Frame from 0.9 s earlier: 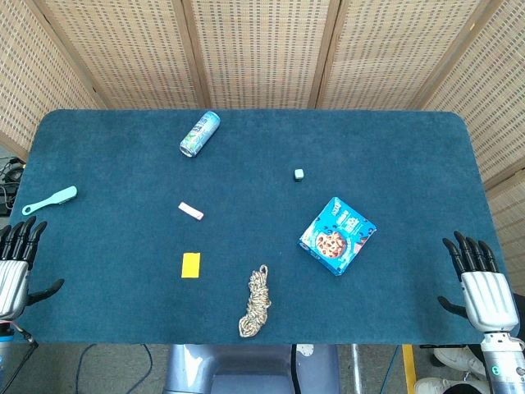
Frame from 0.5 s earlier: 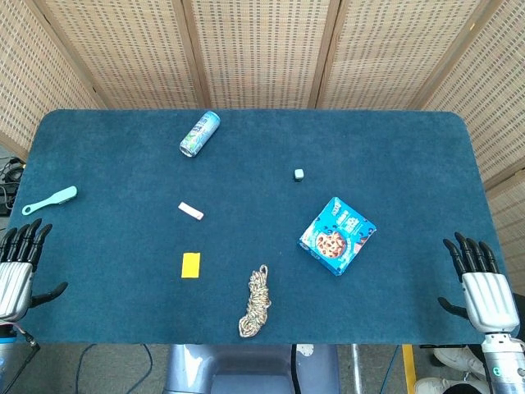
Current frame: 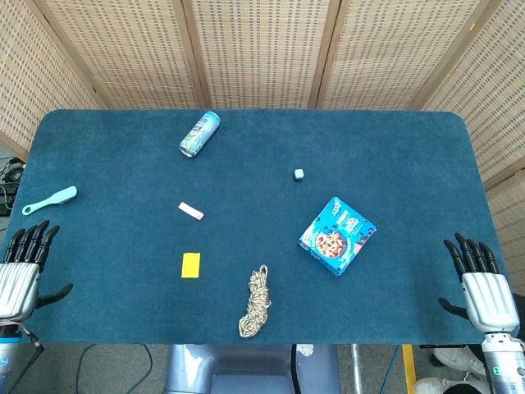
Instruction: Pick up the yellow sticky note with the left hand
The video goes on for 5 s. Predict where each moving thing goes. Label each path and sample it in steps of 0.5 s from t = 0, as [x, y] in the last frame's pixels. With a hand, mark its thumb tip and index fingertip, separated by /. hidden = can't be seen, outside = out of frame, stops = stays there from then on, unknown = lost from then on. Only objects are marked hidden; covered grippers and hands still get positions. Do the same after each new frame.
left robot hand: [72, 285]/[58, 227] [89, 282]/[80, 223] [140, 277]/[144, 227] [177, 277]/[190, 233] [188, 280]/[203, 238] [194, 278]/[208, 238] [190, 262]/[203, 231] [188, 270]/[201, 242] [189, 275]/[198, 246] [189, 280]/[197, 251] [189, 279]/[196, 254]

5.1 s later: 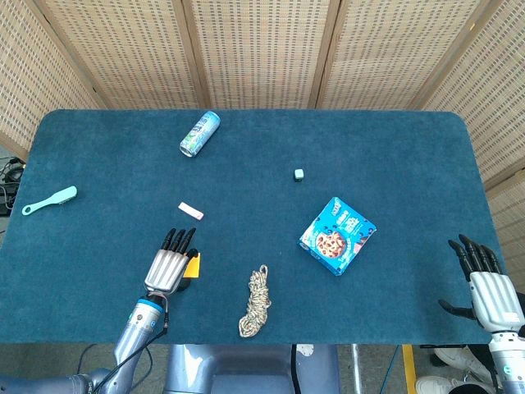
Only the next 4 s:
yellow sticky note: [190, 265] [191, 263] [191, 262] [191, 263] [191, 263] [191, 262] [191, 260] [189, 249] [185, 231]
left robot hand: [189, 279]/[196, 254] [190, 274]/[195, 257] [190, 271]/[194, 262] [190, 271]/[193, 266] [190, 272]/[192, 268] [189, 271]/[191, 267] [188, 261]/[190, 258] [186, 243]/[187, 238] [179, 228]/[183, 213]

